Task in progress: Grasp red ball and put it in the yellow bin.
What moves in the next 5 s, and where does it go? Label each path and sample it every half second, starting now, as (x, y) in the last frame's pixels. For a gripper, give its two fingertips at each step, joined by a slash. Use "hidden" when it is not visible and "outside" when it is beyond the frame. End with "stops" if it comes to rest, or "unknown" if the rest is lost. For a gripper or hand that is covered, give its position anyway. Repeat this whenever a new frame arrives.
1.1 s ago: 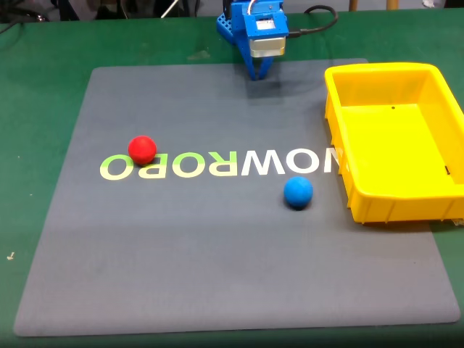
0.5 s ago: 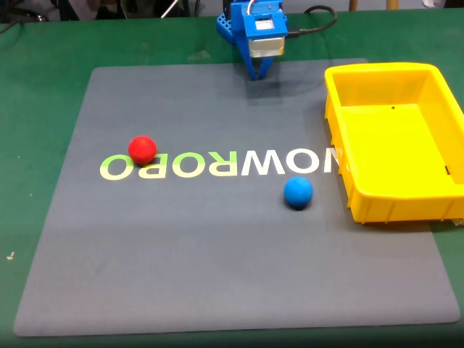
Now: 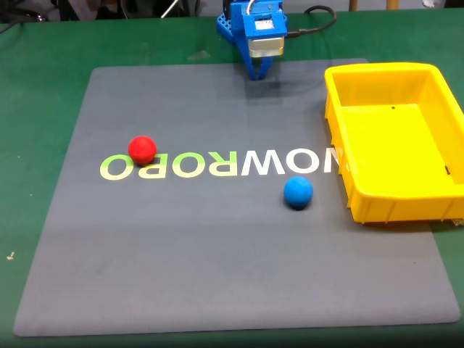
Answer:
red ball: (142, 149) (142, 149) (142, 149) (142, 149) (142, 149) (142, 149) (142, 149) (141, 149) (140, 136) (212, 98) (334, 68)
blue gripper: (254, 79)/(260, 78) (247, 79)/(270, 78) (235, 83)/(271, 82) (201, 100)/(240, 104) (166, 117)/(208, 126) (138, 134)/(180, 146) (131, 147)/(168, 158) (126, 157)/(156, 167) (127, 145)/(150, 153) (198, 113)/(227, 115) (322, 86)/(352, 82)

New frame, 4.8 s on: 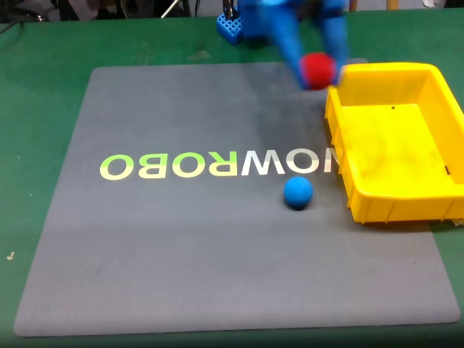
red ball: (318, 71) (359, 62) (400, 54) (405, 134) (434, 153) stops
blue gripper: (304, 89)/(336, 86) (348, 82)/(377, 76) (391, 74)/(417, 67) (397, 74)/(452, 50) (362, 77)/(408, 58) (274, 62)/(282, 61) (247, 77)/(254, 76) (241, 79)/(248, 79) stops

